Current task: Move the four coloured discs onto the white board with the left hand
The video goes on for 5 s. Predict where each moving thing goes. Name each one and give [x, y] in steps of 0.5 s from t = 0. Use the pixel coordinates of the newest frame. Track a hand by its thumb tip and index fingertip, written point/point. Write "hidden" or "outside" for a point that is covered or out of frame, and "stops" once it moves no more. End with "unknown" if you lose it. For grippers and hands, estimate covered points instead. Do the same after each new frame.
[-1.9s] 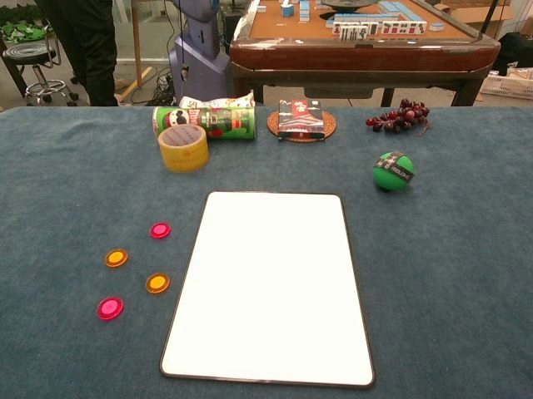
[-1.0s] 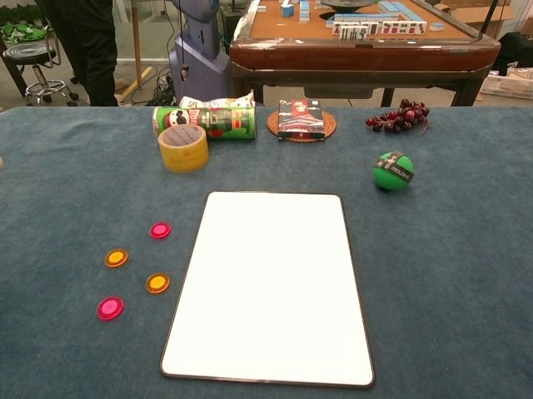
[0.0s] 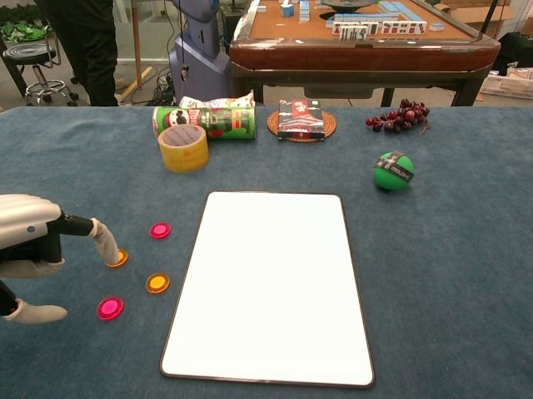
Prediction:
pink disc: [110, 308] [110, 308] [110, 308] [110, 308] [110, 308] [110, 308] [110, 308] [110, 308] [112, 300] [143, 267] [198, 268]
left robot hand: [65, 313]/[113, 263] [77, 326]/[118, 282] [88, 327]/[125, 288] [95, 326]/[128, 289] [97, 326]/[129, 290] [99, 323]/[126, 292] [100, 321]/[122, 294] [101, 321]/[121, 296] [103, 313]/[123, 288] [134, 278]/[154, 256] [188, 280]/[210, 257]

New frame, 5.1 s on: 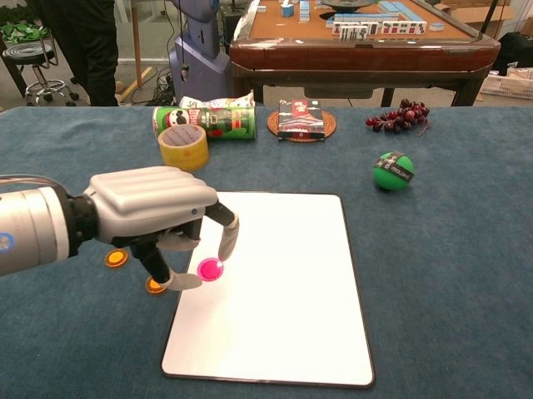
pink disc: [210, 269] [253, 288] [261, 292] stops
pink disc: hidden hidden [160, 230] [160, 230] [160, 230] [160, 230] [160, 230] [160, 230] [159, 232] [168, 228] [214, 227]
left robot hand: [200, 282]/[222, 259] [224, 294]/[261, 263] [196, 258]/[228, 228] [169, 233]/[192, 209] [170, 234]/[187, 214] [160, 234]/[175, 215] [157, 239]/[172, 220] [155, 241]/[170, 222] [155, 242]/[167, 224] [164, 239]/[176, 220] [209, 239]/[224, 219]

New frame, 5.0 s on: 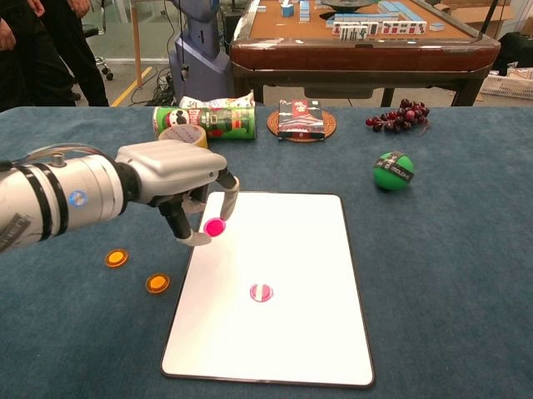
pink disc: [214, 227] [231, 238] [239, 249] [241, 258] stops
left robot hand: [209, 239]/[224, 219] [226, 251]/[241, 230] [221, 254]/[240, 231] [193, 252]/[217, 225] [149, 269]/[175, 244] [150, 284]/[174, 256] [151, 294]/[172, 267] [150, 297]/[169, 269] [148, 297]/[163, 273] [150, 297]/[164, 274] [156, 286]/[168, 262]

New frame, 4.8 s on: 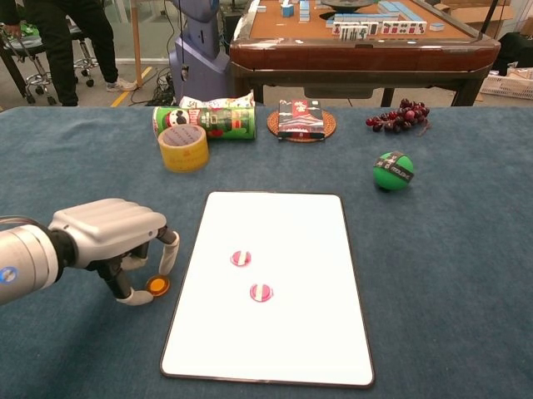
orange disc: [157, 286] [169, 256] [189, 227] [219, 202] [247, 191] [272, 204] [283, 218] stops
left robot hand: [152, 298]/[164, 274] [163, 268]/[175, 245] [183, 239]/[194, 216] [215, 212]/[223, 191] [243, 201]/[250, 181] [268, 206]/[276, 185] [272, 205]/[287, 178] [221, 204]/[237, 176] [165, 228]/[184, 201] [137, 257]/[160, 227] [119, 266]/[141, 236]

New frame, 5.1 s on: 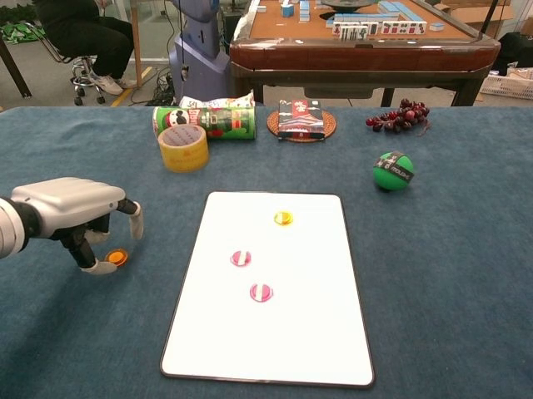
orange disc: [117, 258] [117, 258] [117, 258] [116, 259] [122, 254] [166, 224] [223, 216] [274, 217] [301, 215] [314, 211] [325, 210]
left robot hand: [115, 268]/[137, 238] [109, 269]/[125, 245] [111, 269]/[126, 246] [112, 270]/[122, 249] [117, 265]/[128, 244] [163, 236]/[172, 215] [219, 228]/[229, 207] [271, 229]/[281, 207] [297, 228]/[306, 205] [311, 224]/[319, 201] [323, 223]/[330, 201]

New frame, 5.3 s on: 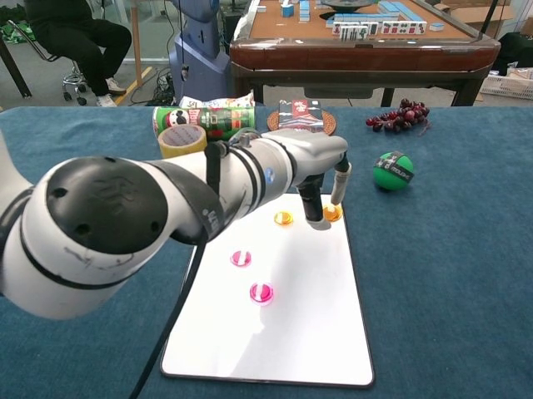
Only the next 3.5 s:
orange disc: [331, 213] [324, 244] stops
left robot hand: [328, 225]/[336, 204] [322, 222]/[336, 191] [261, 209]/[278, 178] [164, 180]/[187, 142] [42, 162]/[66, 111] [0, 158]/[3, 106] outside outside

